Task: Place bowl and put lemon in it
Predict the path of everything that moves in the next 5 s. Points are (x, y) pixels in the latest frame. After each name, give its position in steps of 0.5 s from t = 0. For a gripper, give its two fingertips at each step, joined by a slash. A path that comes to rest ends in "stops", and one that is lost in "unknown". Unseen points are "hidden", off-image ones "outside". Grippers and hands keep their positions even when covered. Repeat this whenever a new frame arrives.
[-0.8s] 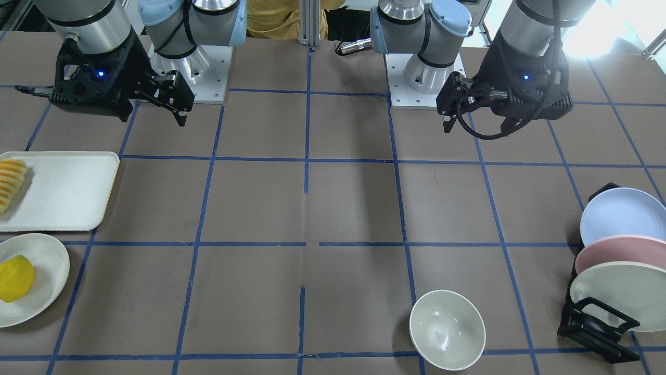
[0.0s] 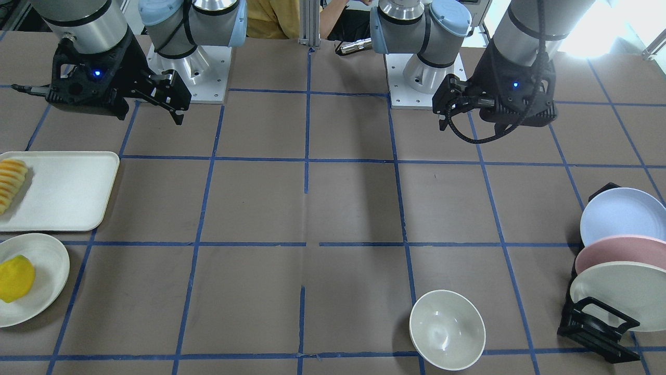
white bowl: (447, 330) (447, 330) (447, 330) (446, 330) (444, 330) (436, 326) (423, 318) (348, 282) (333, 267) (317, 252) (304, 240)
yellow lemon: (15, 278) (15, 278) (15, 278) (15, 278) (15, 278) (13, 279) (9, 280) (9, 267) (63, 252) (116, 238) (171, 227)
robot's left gripper: (497, 145)/(446, 141) (499, 246)/(451, 243) (508, 308)/(464, 308) (489, 329)/(452, 329) (468, 332)/(467, 332) (471, 331)/(471, 331) (453, 320)/(453, 320) (372, 282)/(372, 282) (345, 250)/(345, 250) (333, 248)/(333, 248) (359, 254)/(333, 252)
robot's right gripper: (174, 124)/(123, 119) (110, 150)/(59, 147) (66, 217)/(18, 214) (33, 253)/outside (34, 273)/outside (39, 275)/outside (31, 274)/outside (18, 258)/outside (52, 234)/(22, 233) (130, 224)/(100, 221) (208, 215)/(179, 211)

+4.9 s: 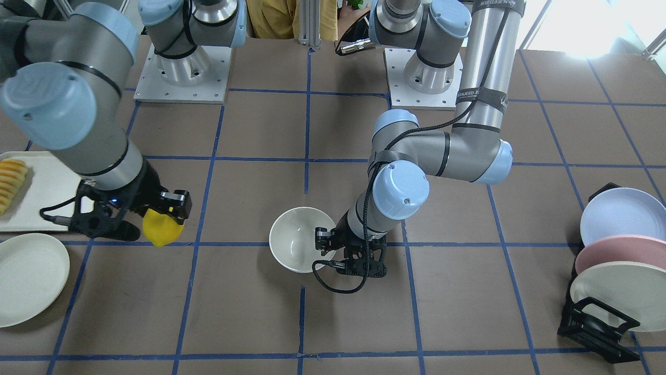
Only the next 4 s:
yellow lemon: (162, 226) (227, 235) (287, 243) (298, 243) (305, 243) stops
robot's left gripper: (352, 254)/(329, 252) (427, 219)/(386, 218) (480, 159)/(433, 157) (485, 146)/(437, 144) (487, 142)/(438, 140) (489, 139)/(438, 137) stops
robot's right gripper: (199, 216)/(170, 212) (257, 222)/(229, 219) (304, 233)/(278, 230) (317, 232)/(292, 229) (318, 235)/(294, 233) (321, 239)/(286, 235) (301, 231)/(260, 225) (238, 188)/(193, 178) (213, 146)/(166, 139)

